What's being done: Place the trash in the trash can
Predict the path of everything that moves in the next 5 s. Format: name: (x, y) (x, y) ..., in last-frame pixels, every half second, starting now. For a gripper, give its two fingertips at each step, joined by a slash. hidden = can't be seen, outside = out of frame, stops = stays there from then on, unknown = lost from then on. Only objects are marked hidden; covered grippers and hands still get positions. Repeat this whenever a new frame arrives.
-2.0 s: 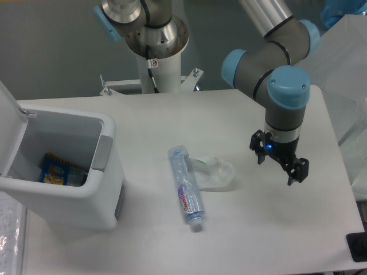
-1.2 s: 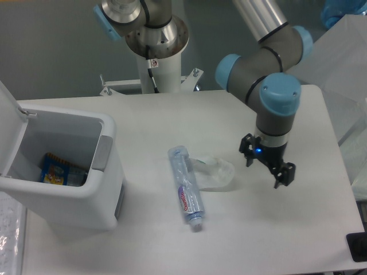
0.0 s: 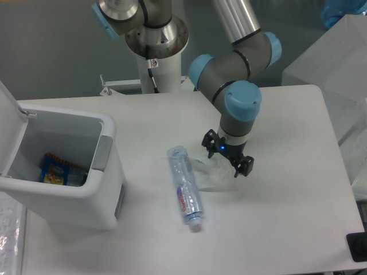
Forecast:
crumpled white plastic wrapper: (213, 173) (211, 175) (209, 176) (208, 178) (225, 195) (229, 210) (178, 208) (104, 172) (67, 151) (65, 169) (68, 177)
gripper: (237, 175)/(213, 157) (227, 175)/(203, 158) (220, 172)/(220, 172) (223, 174)/(223, 174) (235, 178)/(235, 178) (251, 201)/(251, 201) (202, 200)/(202, 200) (126, 153)/(126, 153) (84, 132)/(83, 132) (97, 144)/(65, 118) (190, 179)/(150, 158)

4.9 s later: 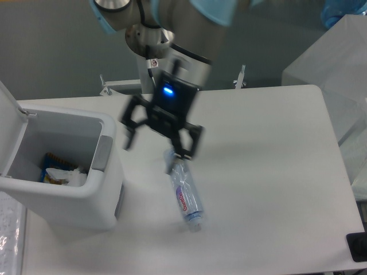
clear plastic water bottle: (183, 187) (183, 187) (183, 187) (183, 187) (183, 187) (183, 187) (183, 187) (185, 187) (190, 187) (194, 187) (192, 192)
gripper: (168, 169)/(130, 147) (231, 218)/(194, 200) (240, 225)/(205, 212) (224, 229)/(191, 222) (212, 221)/(180, 217) (212, 221)/(181, 219) (209, 220)/(185, 220) (208, 220)/(185, 220) (204, 220)/(188, 220) (204, 219)/(194, 219) (206, 232)/(195, 231)

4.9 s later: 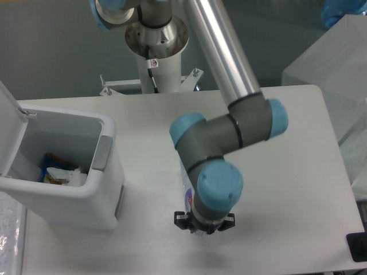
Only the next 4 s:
clear plastic water bottle: (193, 189) (181, 213) (140, 211) (110, 192) (79, 173) (48, 154) (75, 156) (84, 157) (84, 157)
gripper: (206, 230)/(195, 230) (192, 249)/(179, 247) (149, 239)/(133, 233) (68, 174)/(54, 163) (30, 140)/(18, 128) (33, 155)/(12, 131) (64, 161)/(31, 124) (201, 174)/(160, 147) (273, 191)/(236, 178)

